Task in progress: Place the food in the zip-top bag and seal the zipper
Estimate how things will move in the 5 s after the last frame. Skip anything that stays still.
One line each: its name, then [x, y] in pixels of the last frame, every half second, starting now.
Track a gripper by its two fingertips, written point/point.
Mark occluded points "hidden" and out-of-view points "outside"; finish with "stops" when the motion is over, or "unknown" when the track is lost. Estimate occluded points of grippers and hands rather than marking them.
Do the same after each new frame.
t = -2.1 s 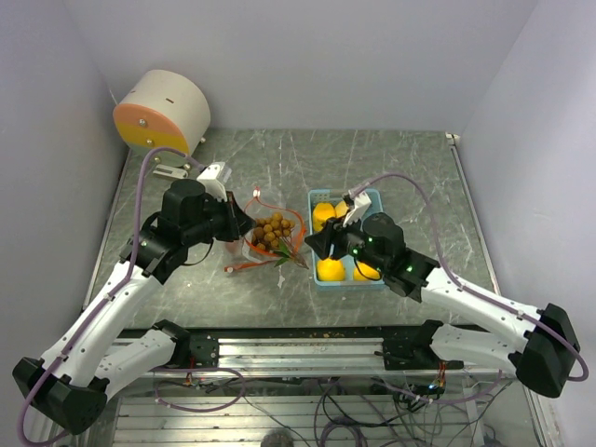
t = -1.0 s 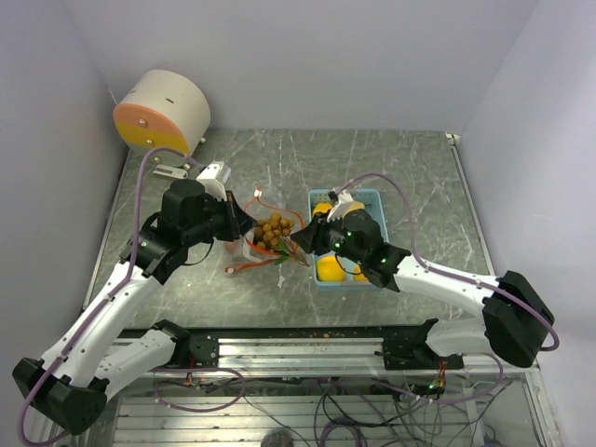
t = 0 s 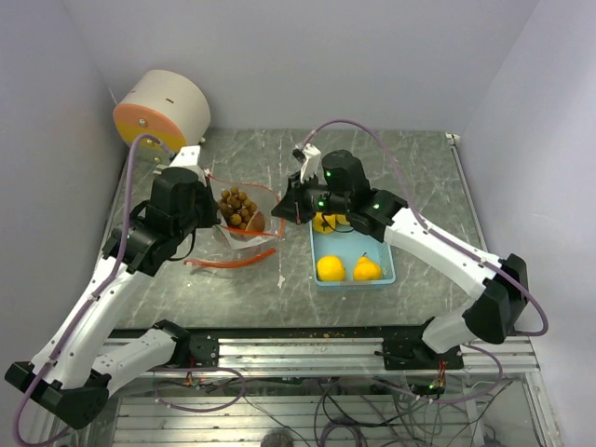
clear zip-top bag with orange zipper: [244, 214] [250, 233] [253, 254] [256, 255] [272, 250] [280, 222] [282, 211] [279, 215] [296, 230] stops
bunch of brown longans with leaves: [237, 208] [251, 228] [243, 251] [246, 250] [262, 254] [267, 228] [268, 220] [263, 221] [281, 241] [278, 235] [284, 230]
round reddish-brown fruit: [254, 222] [272, 260] [271, 260] [271, 258] [283, 248] [283, 218] [314, 224] [311, 228] [329, 235] [327, 235] [332, 229]
robot's left gripper: [217, 205]/[217, 205] [215, 208]/[215, 208] [207, 212]/[230, 212] [192, 226]/[207, 225] [197, 229]/[210, 233] [215, 231]/[231, 243] [224, 220]/[247, 251] [207, 212]/[234, 244] [218, 220]/[240, 256] [234, 220]/[251, 254] [242, 218]/[256, 249]
robot's right gripper: [273, 212]/[273, 212] [272, 235]/[273, 235] [279, 242]/[279, 242] [283, 247]/[283, 246] [294, 232]/[294, 231] [290, 187]/[289, 186] [286, 174]/[285, 173] [295, 183]/[295, 182] [297, 191]/[296, 190] [299, 190]/[298, 190] [302, 191]/[301, 191]

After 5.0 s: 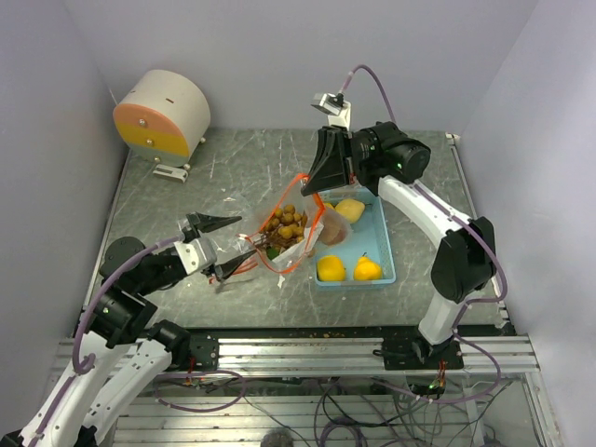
clear zip-top bag with orange zipper: [295, 226] [302, 228] [295, 227] [257, 240] [241, 231] [244, 232] [255, 238] [255, 249] [253, 250] [250, 253] [257, 250]
bunch of brown longans with leaves: [284, 230] [289, 232] [280, 234] [237, 260] [235, 255] [236, 257] [247, 261] [242, 271] [245, 271] [244, 274] [249, 270]
round reddish-brown fruit: [332, 229] [341, 239] [329, 241] [274, 270] [252, 261] [253, 259] [279, 264] [275, 276] [274, 270] [265, 261] [277, 265]
robot's left gripper: [242, 218]/[256, 249] [246, 223]/[255, 244] [252, 230]/[252, 230] [229, 216]/[229, 216] [225, 215]/[225, 215] [226, 215]/[226, 215] [242, 225]/[242, 225] [238, 230]/[238, 230] [242, 233]/[242, 233] stops
robot's right gripper: [302, 191]/[301, 191] [306, 193]/[305, 193] [307, 194]/[306, 194] [313, 200]/[300, 200] [337, 194]/[328, 199] [330, 129]/[349, 119] [275, 236]/[283, 204] [283, 248]/[279, 209] [258, 245]/[253, 212] [246, 243]/[241, 220] [238, 238]/[234, 224]

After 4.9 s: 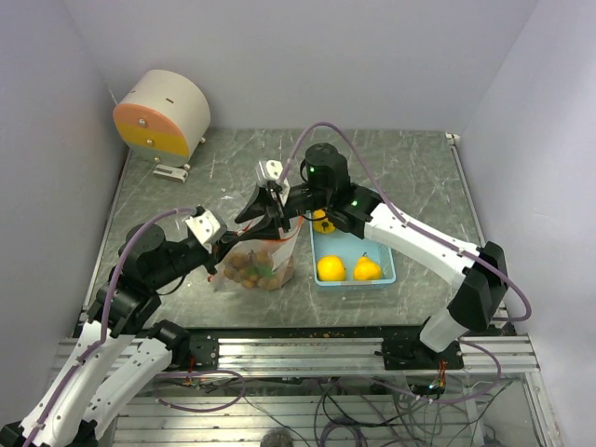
clear zip-top bag with orange zipper: [257, 250] [256, 251] [258, 251] [249, 252] [247, 244] [249, 232] [256, 193] [272, 182] [282, 181] stops
bunch of brown longans with leaves: [250, 270] [247, 273] [250, 273] [242, 267] [239, 259] [240, 250] [242, 214] [276, 200] [282, 201] stops
round reddish-brown fruit: [277, 265] [273, 265] [277, 271] [272, 267] [268, 260] [266, 250] [260, 217] [278, 187] stops
robot's left gripper: [243, 235]/[243, 235] [242, 236]/[242, 236] [239, 237]/[239, 237] [232, 233]/[232, 233] [215, 223]/[215, 223] [210, 219]/[210, 219] [230, 157]/[230, 157] [211, 156]/[240, 156] [167, 181]/[205, 180] [156, 197]/[194, 195] [152, 202]/[190, 200]
robot's right gripper: [239, 238]/[234, 223] [237, 235]/[236, 231] [237, 234]/[237, 231] [259, 223]/[259, 220] [290, 210]/[290, 208] [301, 195]/[303, 191] [308, 183]/[328, 164] [292, 202]/[312, 184] [242, 261]/[254, 235] [231, 269]/[241, 239] [230, 252]/[237, 235]

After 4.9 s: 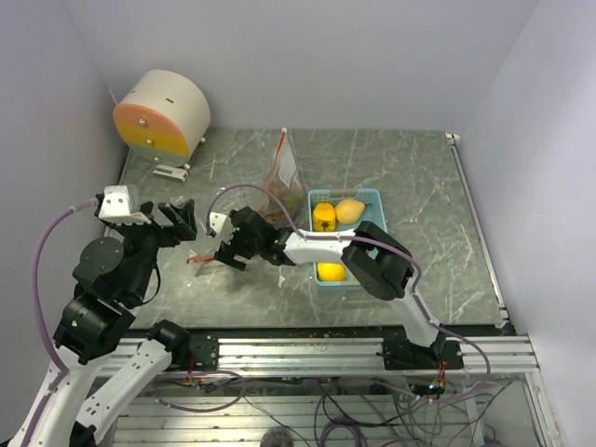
clear zip-top bag with orange zipper: [222, 233] [225, 225] [243, 185] [247, 187] [251, 195] [257, 191] [249, 199] [239, 214] [232, 227] stops
robot's left gripper: [153, 201]/[191, 199] [151, 204]/[189, 202] [175, 209]/[206, 210] [220, 203]/[243, 205] [244, 196]/[250, 196] [236, 202]/[236, 202] [219, 208]/[219, 208] [206, 214]/[206, 214] [222, 229]/[222, 229] [224, 224]/[224, 224] [225, 225]/[225, 225]
robot's right gripper: [229, 259]/[239, 231] [237, 238]/[237, 237] [251, 190]/[252, 189] [251, 206]/[251, 206] [248, 212]/[248, 212] [270, 198]/[271, 198] [287, 194]/[301, 189] [285, 218]/[311, 201] [317, 243]/[349, 238] [320, 266]/[351, 262] [325, 269]/[347, 266]

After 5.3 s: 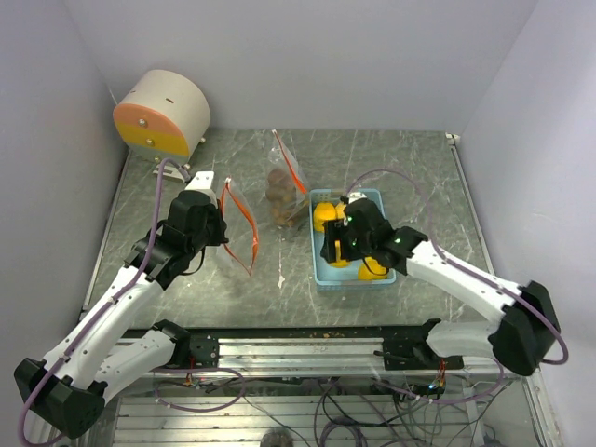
clear zip-top bag with orange zipper: [235, 228] [238, 229] [240, 227] [245, 232] [250, 237] stops
round yellow apple: [339, 254] [258, 250] [249, 227] [245, 234] [246, 250] [247, 251] [246, 253] [246, 253] [245, 255] stops
pale yellow pear: [349, 211] [349, 211] [349, 211] [349, 211] [349, 211] [349, 211] [351, 213] [354, 215] [312, 215] [270, 222] [252, 226]
robot's left gripper: [225, 224]/[225, 224] [230, 225]/[230, 225] [228, 228]/[228, 228] [233, 233]/[233, 233] [239, 235]/[239, 235] stops
robot's right gripper: [324, 253]/[347, 249] [249, 258]/[260, 242] [235, 240]/[249, 226] [228, 228]/[254, 212] [260, 216]/[292, 203] [343, 190]/[373, 199] [338, 200]/[366, 211] [343, 213]/[364, 221] [293, 214]/[312, 209] [251, 252]/[255, 237] [245, 237]/[260, 224]

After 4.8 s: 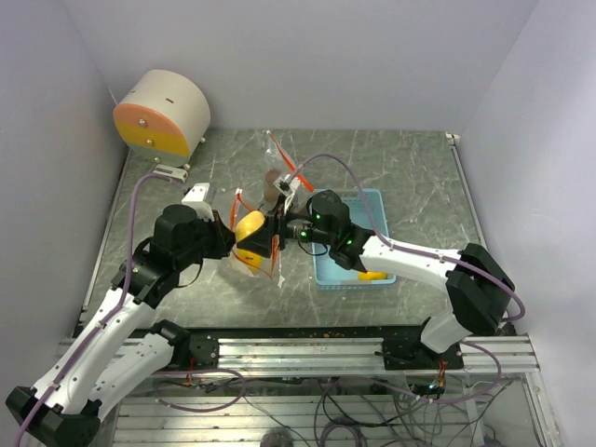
clear zip-top bag with orange zipper: [251, 237] [242, 237] [251, 242] [251, 242] [256, 241] [253, 240] [256, 238] [260, 220] [248, 240] stops
round yellow apple: [247, 257] [235, 260] [247, 262] [245, 265] [245, 257] [241, 257] [244, 256] [272, 236] [251, 273] [247, 279] [247, 279]
pale yellow pear: [250, 227] [254, 223] [254, 233] [258, 249] [262, 254] [260, 255] [262, 253] [251, 231] [233, 254] stops
robot's left gripper: [238, 236]/[238, 236] [236, 237]/[236, 237] [242, 239]/[242, 239] [243, 237]/[243, 237] [243, 235]/[243, 235] [242, 235]/[242, 235] [241, 235]/[241, 235] [226, 237]/[226, 237] stops
robot's right gripper: [239, 242]/[250, 228] [242, 232]/[262, 220] [243, 239]/[265, 222] [245, 250]/[270, 223] [266, 228]/[293, 209] [277, 235]/[295, 226] [281, 240]/[282, 239] [290, 187]/[291, 187] [296, 213]/[325, 200] [320, 220]/[351, 219] [315, 219]/[344, 219]

